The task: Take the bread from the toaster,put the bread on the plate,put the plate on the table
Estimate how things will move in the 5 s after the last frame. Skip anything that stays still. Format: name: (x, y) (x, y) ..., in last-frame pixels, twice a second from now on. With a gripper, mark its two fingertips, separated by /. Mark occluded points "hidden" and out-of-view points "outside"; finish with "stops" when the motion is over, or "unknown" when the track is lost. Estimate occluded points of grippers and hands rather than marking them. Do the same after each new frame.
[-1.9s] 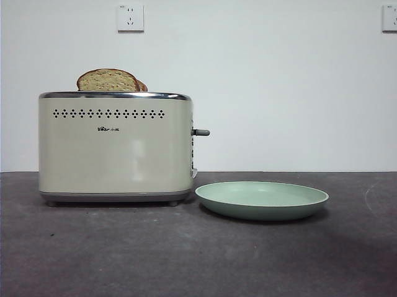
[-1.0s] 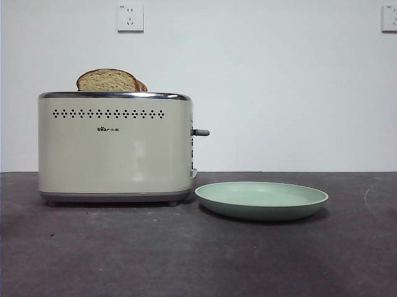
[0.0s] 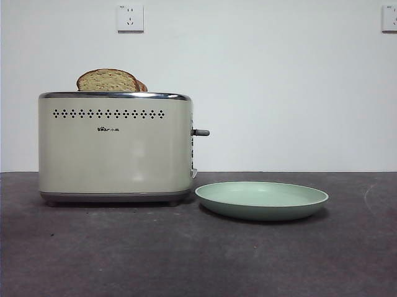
slice of bread: (108, 110) (108, 110) (108, 110) (108, 110) (108, 110) (109, 107) (108, 66) (93, 11) hidden hidden hidden
left gripper: outside outside outside (101, 50)/(74, 51) (118, 80)/(96, 77) (114, 82)/(104, 80) (105, 38)/(101, 39) outside outside outside outside
right gripper: outside outside outside outside outside outside outside (360, 20)/(396, 53) (327, 96)/(380, 129) (303, 166)/(354, 193) (303, 194)/(335, 211)

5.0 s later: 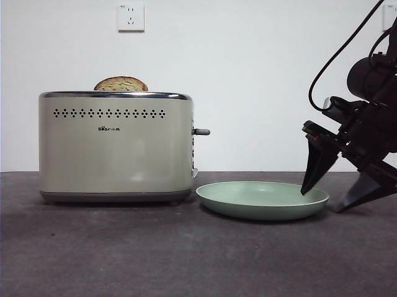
slice of bread: hidden hidden hidden (247, 33) (249, 49) (249, 68) (252, 82) (271, 133) (288, 176) (294, 196) (293, 198)
light green plate: (262, 200) (255, 196) (264, 184) (244, 98) (238, 73) (243, 75) (249, 81) (272, 136) (291, 182) (297, 202) (295, 204)
left gripper: outside outside outside (220, 0)/(217, 6) (233, 12)/(213, 42) (217, 34)/(203, 53) (202, 15)/(198, 17) outside outside outside outside
right gripper: (303, 194)/(336, 212) (309, 197)/(314, 199) (319, 180)/(324, 182) (311, 93)/(318, 99) (308, 59)/(315, 66) (311, 64)/(319, 70) (316, 74)/(324, 81) (332, 129)/(338, 133) (346, 175)/(351, 177) (347, 196)/(359, 199) (336, 169)/(370, 187)

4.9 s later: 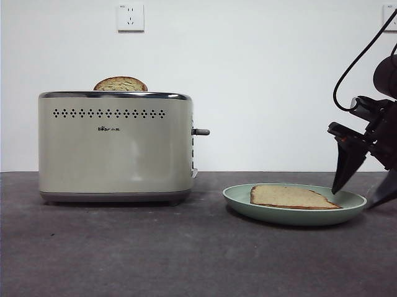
right gripper: (333, 194)/(366, 209) (346, 72)/(385, 103) outside outside outside outside outside outside outside outside outside

